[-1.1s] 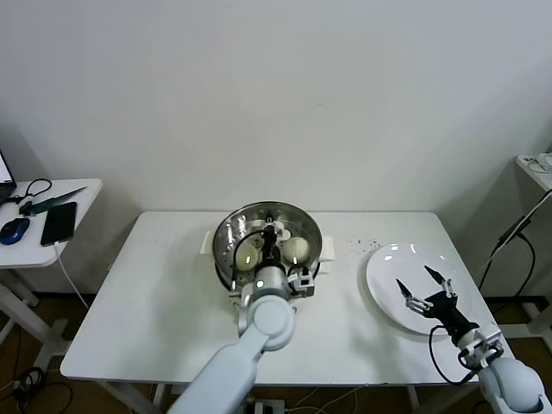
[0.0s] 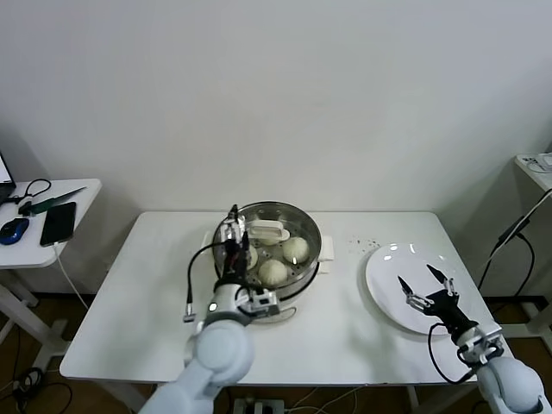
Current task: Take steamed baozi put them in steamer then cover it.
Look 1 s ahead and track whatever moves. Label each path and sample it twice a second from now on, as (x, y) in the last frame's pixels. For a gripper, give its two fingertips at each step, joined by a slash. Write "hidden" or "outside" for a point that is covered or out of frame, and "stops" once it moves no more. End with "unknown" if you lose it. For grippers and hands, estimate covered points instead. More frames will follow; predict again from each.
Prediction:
robot's left gripper: (235, 205)/(246, 231) (162, 213)/(193, 232) (134, 255)/(172, 259)

